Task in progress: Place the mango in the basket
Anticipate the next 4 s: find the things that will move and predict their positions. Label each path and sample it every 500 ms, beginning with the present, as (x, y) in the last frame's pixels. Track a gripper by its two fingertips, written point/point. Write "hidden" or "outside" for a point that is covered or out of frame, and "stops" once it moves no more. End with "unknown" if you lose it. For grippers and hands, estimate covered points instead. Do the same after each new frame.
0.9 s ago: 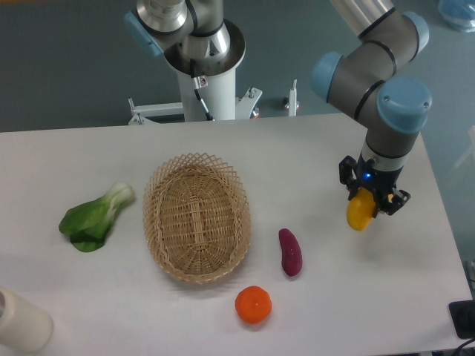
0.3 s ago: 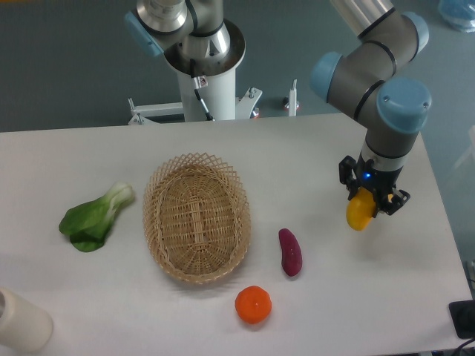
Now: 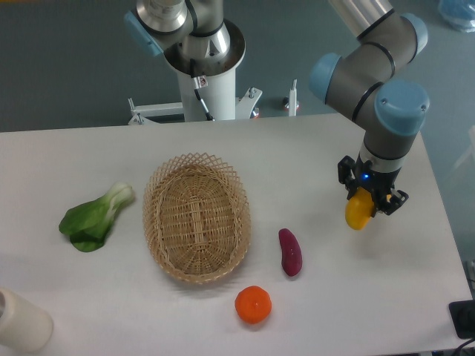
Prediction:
yellow mango: (366, 205) (341, 214) (289, 229) (237, 227) (210, 224) (206, 226) stops
gripper: (371, 213)/(352, 200) (346, 221)/(329, 207) (294, 239)/(278, 224) (232, 235)/(219, 219) (203, 235)/(191, 218) (208, 240)/(188, 214) (214, 239)/(187, 212) (279, 240)/(245, 216) (344, 230)/(307, 207)

